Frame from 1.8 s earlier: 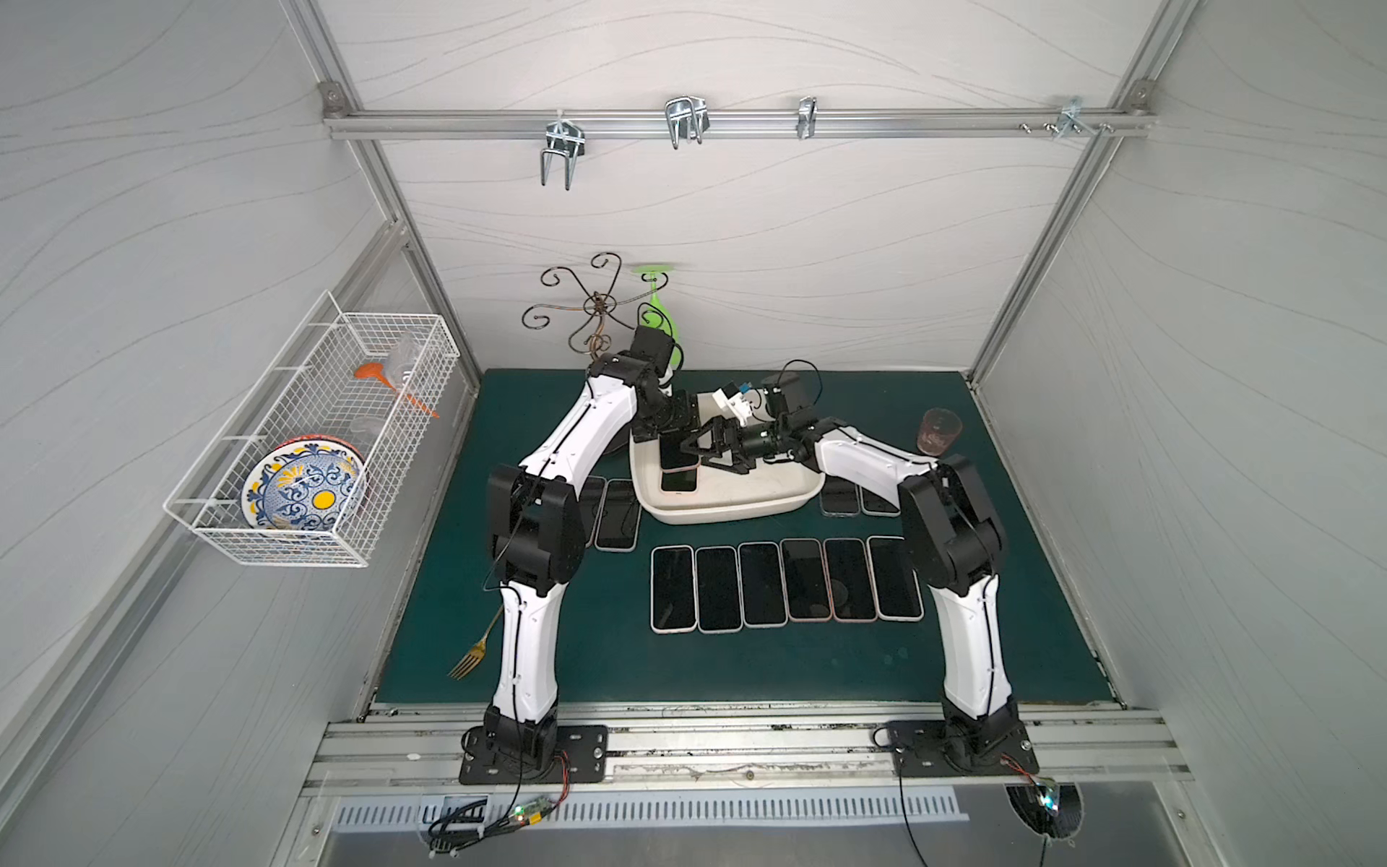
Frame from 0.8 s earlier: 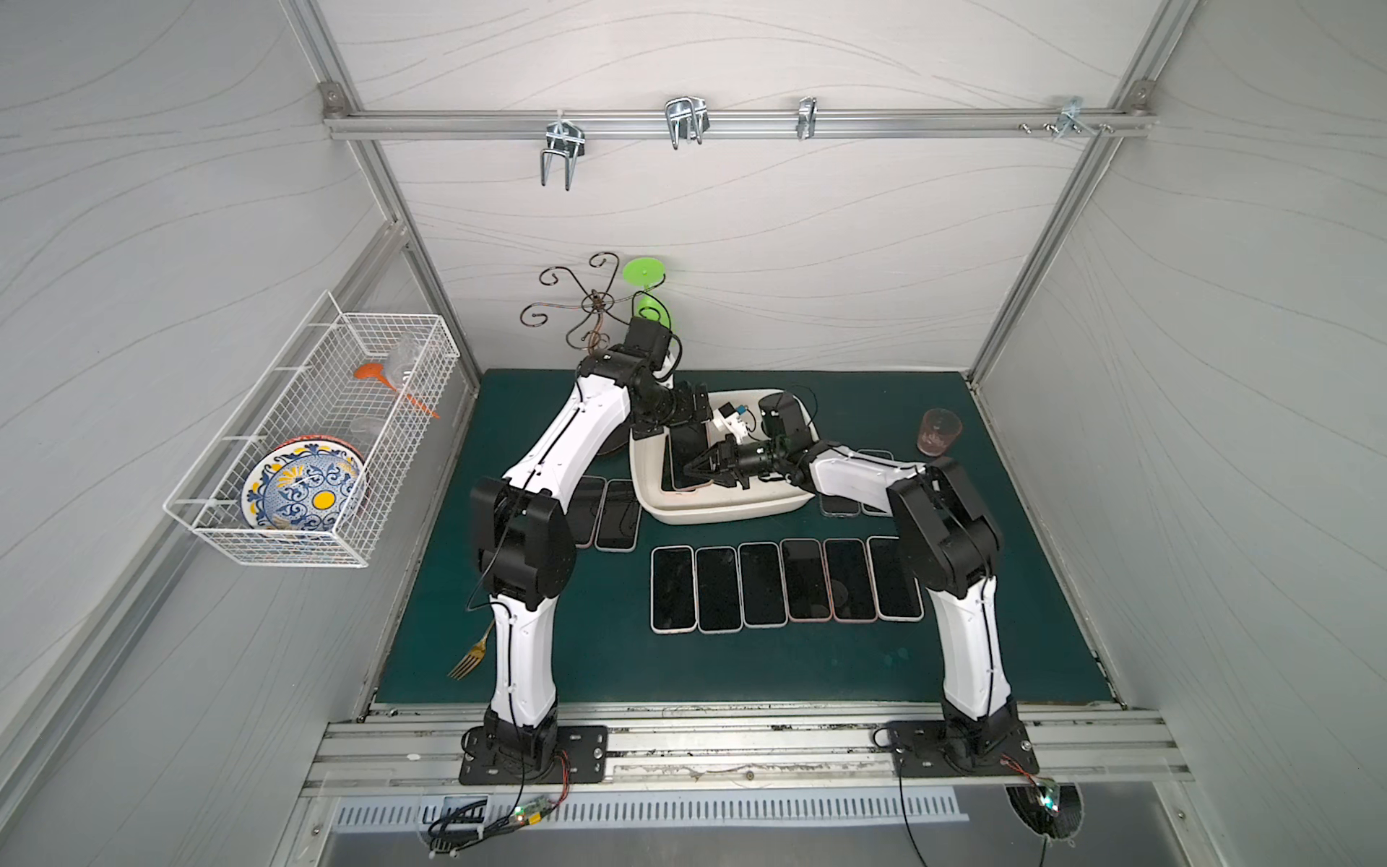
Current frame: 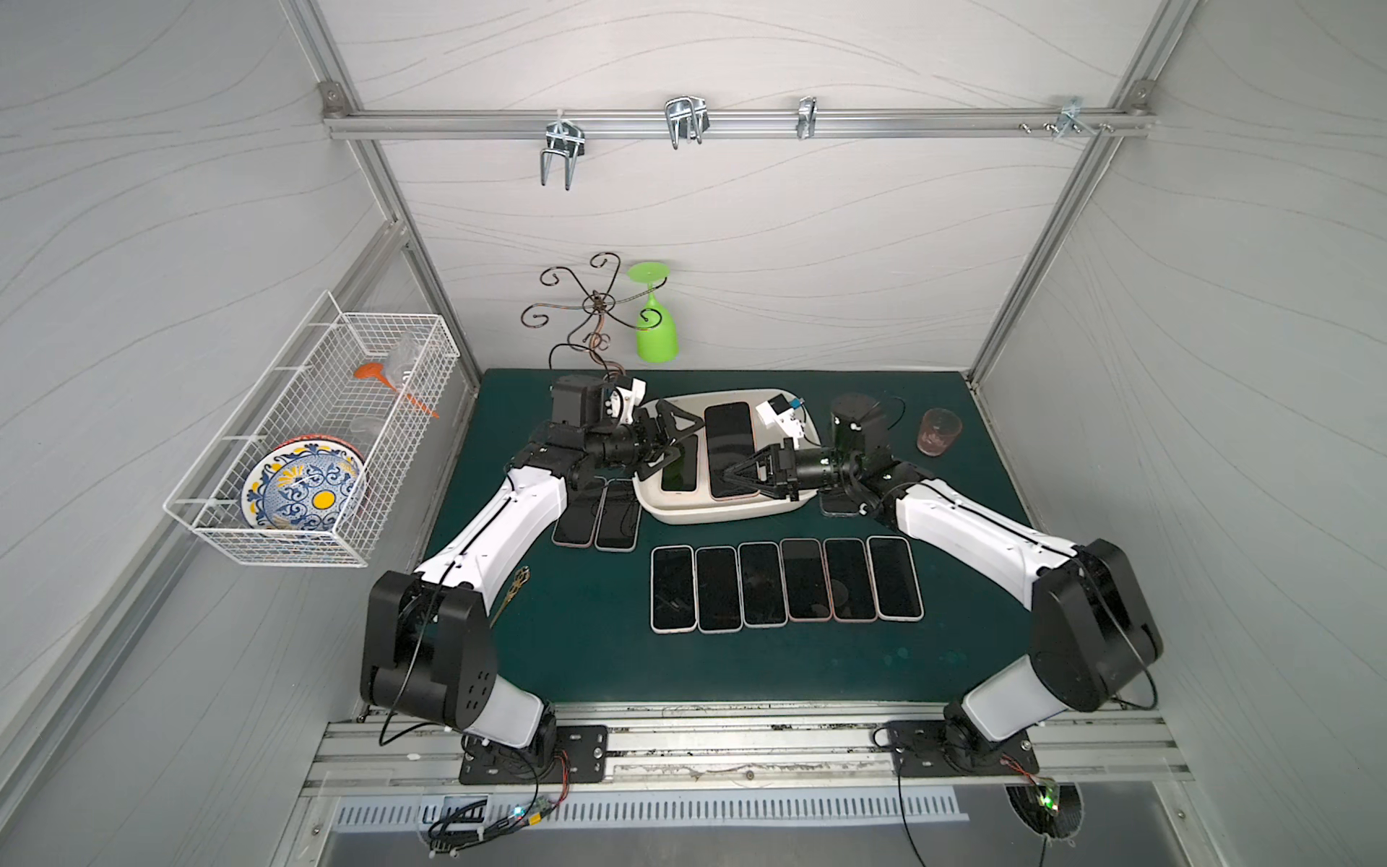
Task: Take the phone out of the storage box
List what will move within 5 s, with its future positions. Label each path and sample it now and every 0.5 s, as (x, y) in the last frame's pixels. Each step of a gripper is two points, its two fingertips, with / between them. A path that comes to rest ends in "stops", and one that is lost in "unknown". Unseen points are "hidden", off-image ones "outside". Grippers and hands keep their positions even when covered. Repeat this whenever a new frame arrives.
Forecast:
black phone with pink case: (730, 449) (717, 450) (706, 449) (696, 470) (639, 539) (616, 590) stops
left gripper: (702, 420)/(685, 449) (702, 410)/(687, 444) (708, 423)/(697, 441) (698, 446)/(693, 455) (638, 512)/(635, 523) (618, 562)/(611, 570) (617, 566)/(607, 572) (625, 562)/(614, 568) (630, 559)/(619, 566) (632, 564)/(615, 572) (632, 575)/(594, 589)
right gripper: (726, 468)/(728, 477) (714, 472)/(716, 480) (702, 467)/(705, 479) (704, 461)/(720, 480) (743, 463)/(759, 487) (742, 475)/(757, 495) (740, 477)/(753, 496) stops

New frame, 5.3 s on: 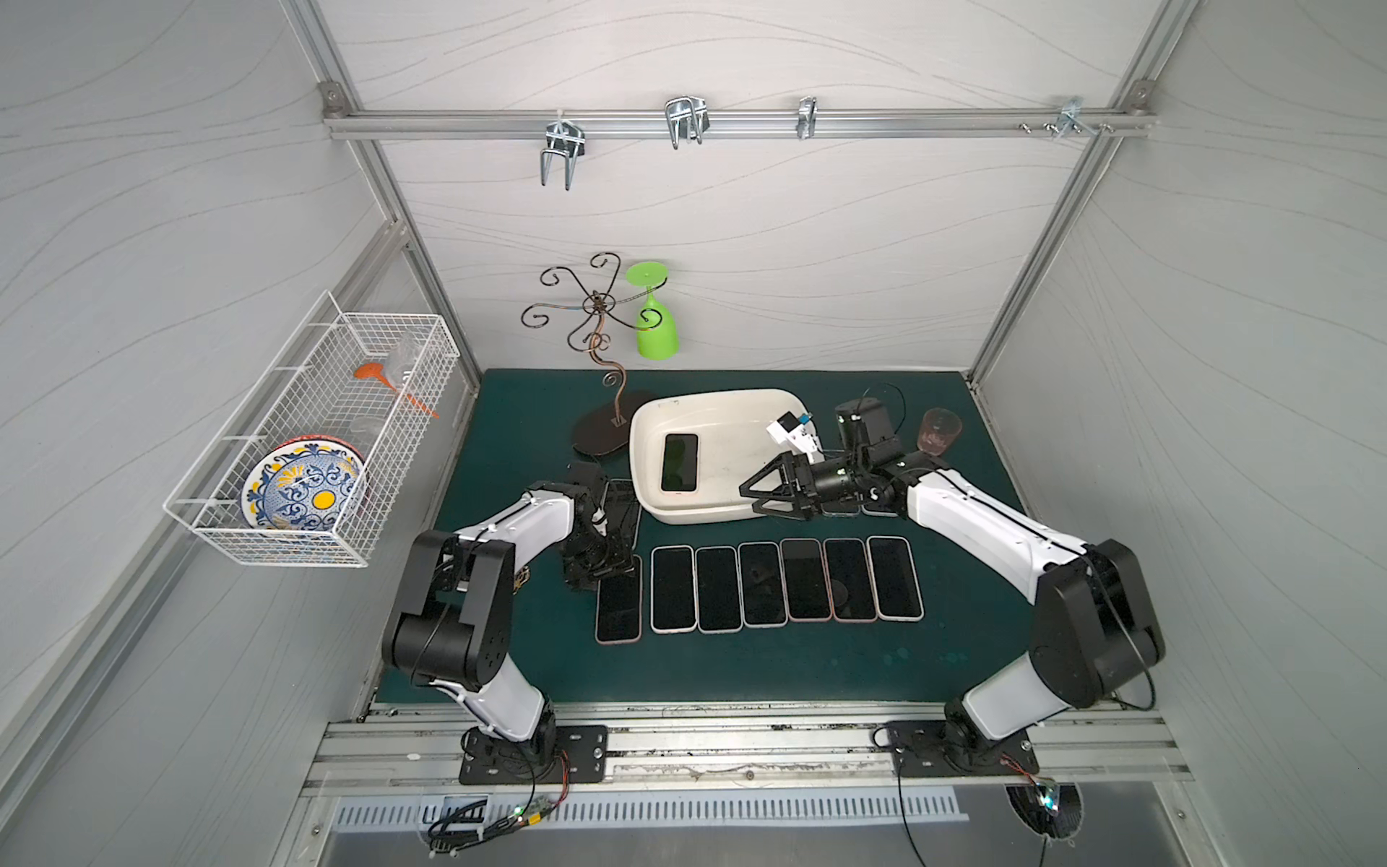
black phone with white case: (680, 462) (680, 462) (680, 462) (680, 462) (680, 462) (683, 462) (686, 445) (691, 411) (699, 428) stops
left gripper: (637, 568)/(587, 587) (637, 564)/(587, 585) (659, 455)/(631, 457) (697, 455)/(654, 456) (708, 462)/(660, 462) (709, 464)/(663, 464) (708, 446)/(666, 446) (713, 412)/(670, 412) (720, 425)/(677, 428) (722, 420)/(678, 425) (716, 414)/(678, 425)
right gripper: (739, 488)/(752, 507) (739, 488)/(752, 507) (739, 481)/(759, 499) (759, 470)/(782, 489) (763, 474)/(785, 492) (763, 478)/(783, 495) (756, 473)/(776, 492) (733, 461)/(752, 481) (702, 459)/(720, 475) (699, 447)/(711, 460) (702, 444)/(708, 453)

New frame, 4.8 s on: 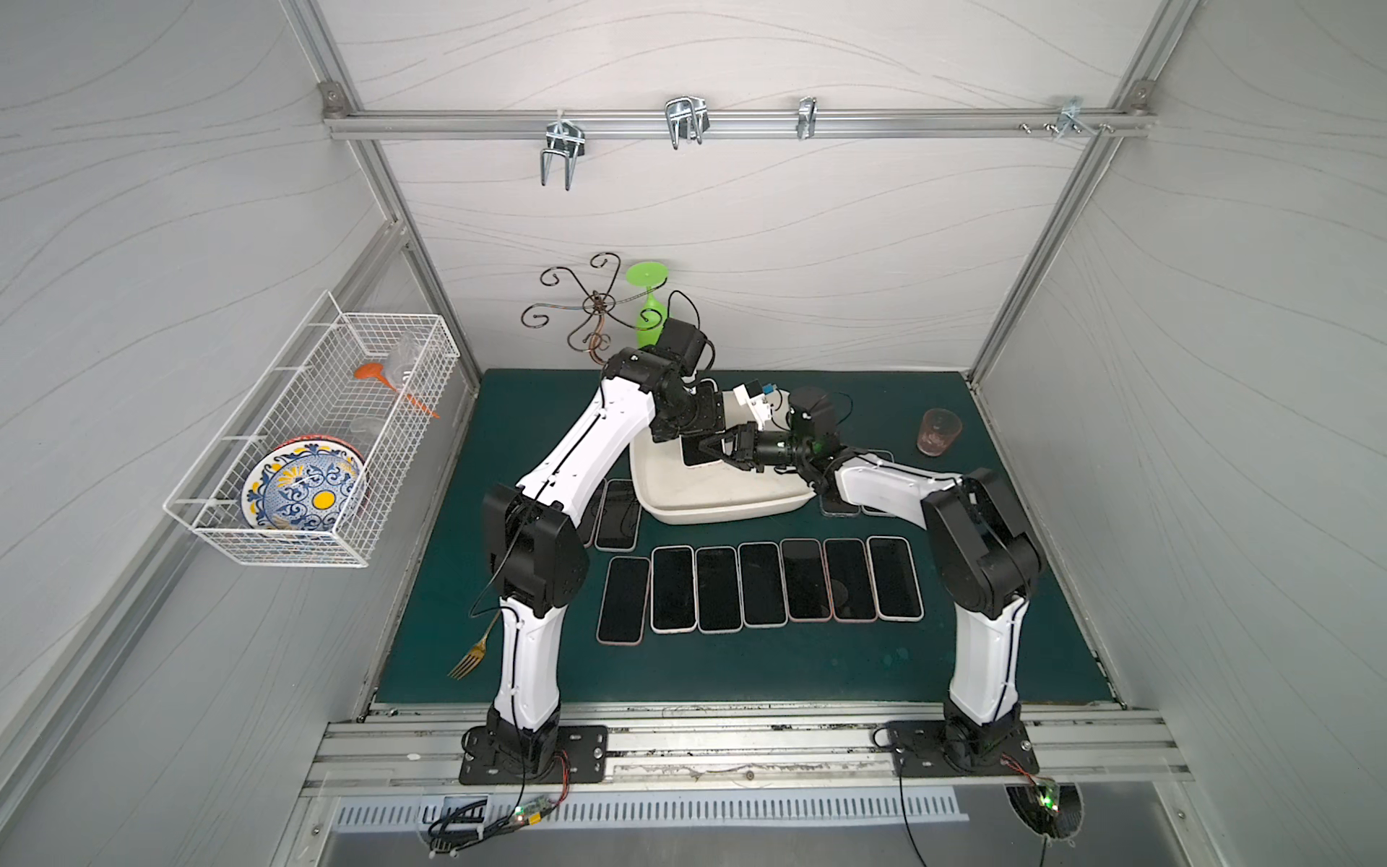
black phone with white case: (702, 425) (706, 425) (708, 423) (700, 418) (696, 423) (646, 433) (598, 506) (582, 577) (583, 589) stops
left gripper: (722, 420)/(678, 425) (704, 402)/(677, 426) (691, 387)/(675, 425) (696, 389)/(678, 417) (697, 400)/(687, 414) (640, 412)/(638, 422) (598, 483)/(591, 490) (588, 550)/(575, 552) (590, 561)/(576, 564) (591, 565)/(574, 569) (591, 569)/(573, 574)
right gripper: (700, 444)/(707, 453) (707, 444)/(711, 453) (712, 444)/(714, 453) (706, 439)/(708, 448) (698, 430)/(711, 444) (721, 433)/(737, 454) (729, 456)/(743, 478) (723, 476)/(735, 495) stops

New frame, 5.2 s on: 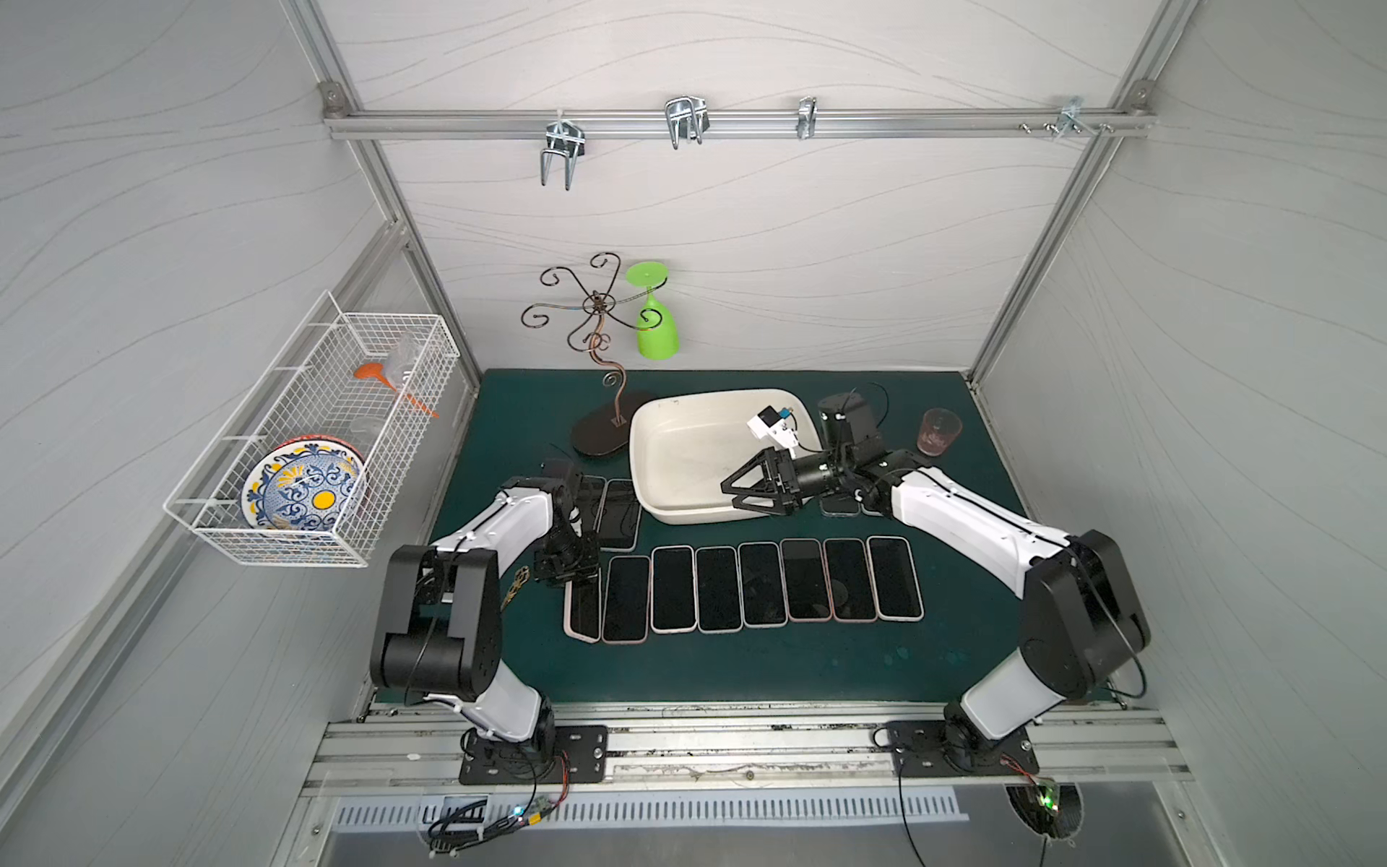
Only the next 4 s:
left gripper: (592, 570)/(572, 577) (599, 566)/(557, 579) (605, 562)/(543, 580) (605, 558)/(537, 578) (583, 528)/(528, 547) (561, 512)/(532, 519) (571, 517)/(545, 519) (581, 517)/(553, 520) (585, 514)/(557, 516)
right gripper: (722, 488)/(732, 505) (718, 491)/(731, 508) (714, 494)/(729, 511) (713, 496)/(727, 513) (740, 496)/(755, 512) (884, 471)/(903, 492) (885, 498)/(900, 518) stops

